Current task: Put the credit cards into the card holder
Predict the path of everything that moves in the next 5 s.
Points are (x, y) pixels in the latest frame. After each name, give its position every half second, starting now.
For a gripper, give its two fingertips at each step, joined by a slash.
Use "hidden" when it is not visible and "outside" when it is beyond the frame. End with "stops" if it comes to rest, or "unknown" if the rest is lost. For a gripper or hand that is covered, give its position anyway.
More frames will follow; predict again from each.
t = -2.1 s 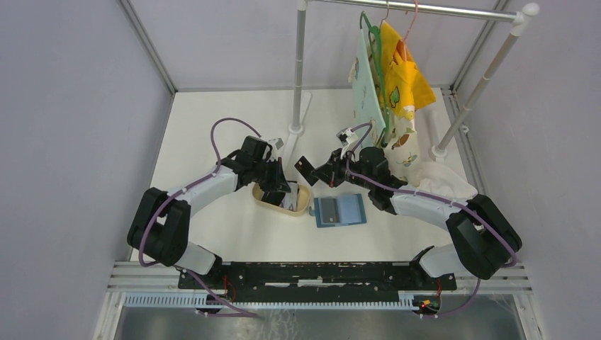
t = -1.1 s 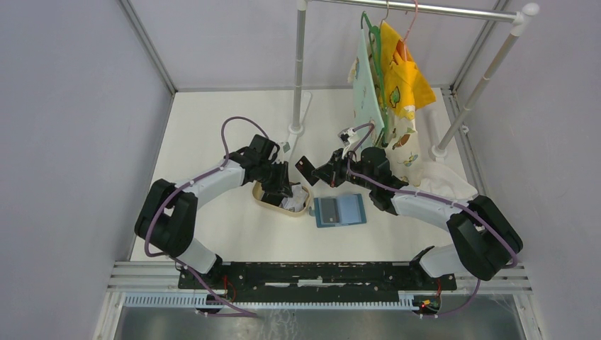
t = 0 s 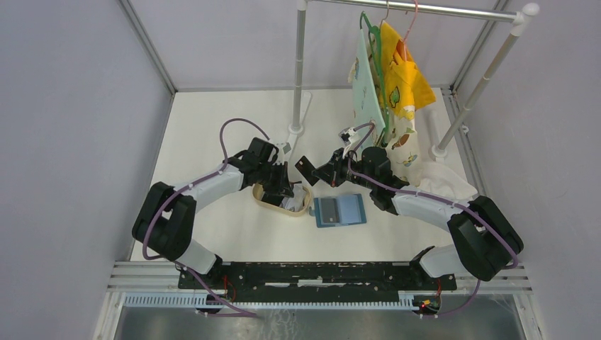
black credit card: (307, 170) (307, 170) (306, 169) (306, 169) (307, 169) (307, 170) (306, 172) (306, 173) (307, 173) (301, 181) (319, 212)
robot's left gripper: (293, 196)/(293, 196) (288, 196)/(288, 196) (284, 196)/(284, 196) (284, 198)/(286, 198) (281, 197)/(286, 197) (277, 179)/(287, 181) (292, 173)/(300, 179) (303, 174)/(305, 176) (306, 175)/(306, 175) (299, 182)/(299, 182) (317, 216)/(317, 216)
robot's right gripper: (313, 171)/(313, 171) (314, 169)/(314, 169) (313, 169)/(313, 169) (313, 170)/(313, 170) (314, 169)/(314, 169) (314, 171)/(314, 171) (314, 173)/(314, 173) (314, 174)/(314, 174) (314, 174)/(314, 173) (310, 193)/(314, 167) (329, 221)/(324, 191)

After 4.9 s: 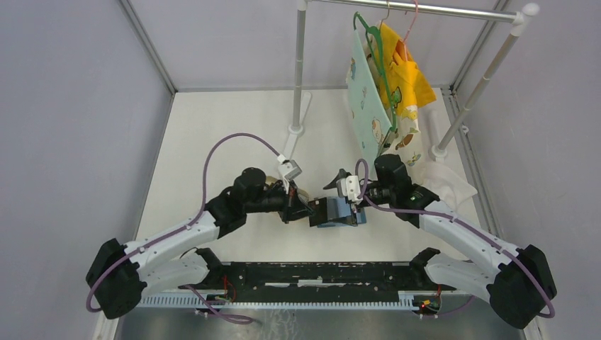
black credit card: (318, 211) (326, 215) (326, 215) (326, 215) (341, 211) (350, 209) (350, 210) (348, 213) (348, 215) (346, 213) (344, 210)
robot's left gripper: (315, 212)/(315, 212) (324, 216)/(324, 216) (324, 215)/(324, 215) (324, 215)/(324, 215) (307, 202)/(314, 211) (317, 208)/(322, 211) (327, 210)/(331, 211) (325, 211)/(327, 212) (327, 214)/(330, 215) (326, 214)/(329, 216) (320, 214)/(324, 216)
robot's right gripper: (328, 219)/(324, 189) (332, 223)/(330, 206) (330, 215)/(328, 205) (331, 209)/(331, 209) (342, 207)/(342, 207) (354, 205)/(354, 205) (353, 205)/(353, 205) (352, 211)/(352, 211) (351, 206)/(351, 206) stops

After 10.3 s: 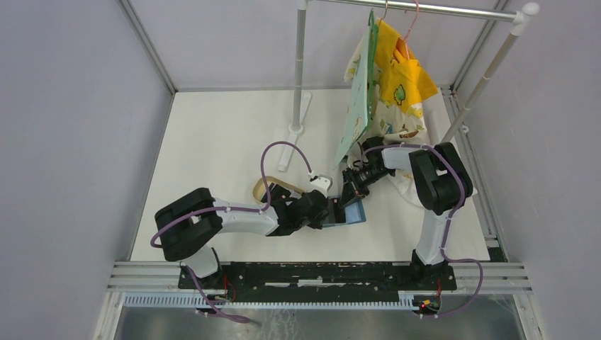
black credit card: (337, 210) hidden hidden hidden hidden hidden hidden hidden hidden (324, 212) (324, 212)
mint cloth on green hanger: (357, 88) (357, 88) (357, 88) (357, 88) (357, 88) (358, 91) (361, 94) (363, 98) (374, 104) (386, 110) (378, 104)
yellow and cream printed garment: (400, 90) (400, 90) (400, 90) (400, 90) (400, 90) (401, 91) (402, 92) (403, 94) (409, 99) (415, 105) (415, 107)
robot's left gripper: (320, 214)/(324, 216) (337, 211)/(341, 212) (353, 214)/(353, 214) (349, 211)/(350, 211) (342, 210)/(349, 211) (341, 208)/(349, 209) (333, 205)/(344, 205) (329, 205)/(340, 205) (331, 207)/(341, 210) (318, 205)/(328, 208) (308, 202)/(319, 206)
robot's right gripper: (340, 206)/(341, 206) (338, 207)/(339, 207) (338, 207)/(339, 207) (338, 207)/(339, 207) (337, 207)/(339, 207) (336, 204)/(339, 203) (337, 200)/(341, 199) (340, 198)/(343, 196) (348, 204)/(351, 200) (356, 216)/(364, 204) (360, 219)/(365, 196)

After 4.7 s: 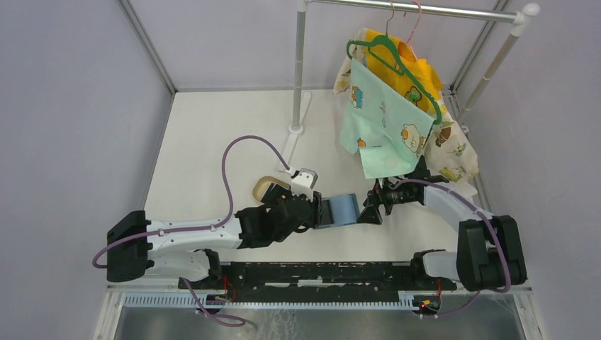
beige oval tray: (281, 194) (281, 194) (281, 195) (281, 196) (281, 197) (281, 198) (282, 199) (281, 202) (279, 206) stops
mint cloth on green hanger: (388, 113) (368, 96) (353, 82) (370, 91) (365, 96) (363, 95) (361, 94) (359, 96) stops
yellow and cream printed garment: (415, 106) (414, 108) (412, 107) (405, 95) (402, 98) (398, 99) (393, 100) (387, 103) stops
robot's left gripper: (314, 203)/(325, 207) (305, 201)/(318, 205) (302, 200)/(319, 205) (290, 200)/(299, 201) (284, 201)/(286, 201) (284, 201)/(285, 201) (284, 202)/(284, 202) (277, 205)/(277, 205) (273, 204)/(282, 204) (271, 199)/(287, 198) (267, 202)/(284, 200)
robot's right gripper: (357, 219)/(363, 204) (364, 219)/(367, 190) (373, 241)/(364, 213) (346, 214)/(342, 190) (343, 216)/(342, 196) (343, 218)/(342, 199) (344, 219)/(343, 199) (344, 219)/(343, 199) stops

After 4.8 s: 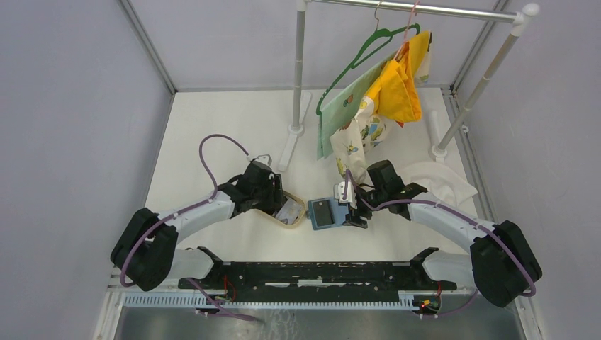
black credit card: (276, 204) (276, 204) (278, 204) (280, 205) (279, 206) (277, 206) (270, 200) (264, 194) (261, 191) (263, 192) (304, 210)
beige oval tray: (279, 207) (280, 208) (282, 209) (284, 209) (284, 209) (284, 209) (282, 209) (280, 209) (275, 204) (263, 192) (259, 192)
robot's left gripper: (267, 202)/(284, 201) (274, 203)/(288, 202) (282, 205)/(289, 204) (292, 204)/(294, 203) (291, 202)/(291, 202) (276, 197)/(276, 197) (278, 188)/(278, 188) (269, 181)/(269, 181) (249, 181)/(249, 181) (253, 183)/(253, 183) (299, 195)/(299, 195)
robot's right gripper: (343, 223)/(341, 203) (343, 223)/(341, 203) (343, 223)/(341, 203) (343, 223)/(341, 203) (343, 223)/(341, 203) (343, 224)/(341, 203) (341, 226)/(338, 206) (320, 230)/(320, 229) (293, 210)/(293, 210) (289, 206)/(287, 192) (333, 232)/(328, 204)

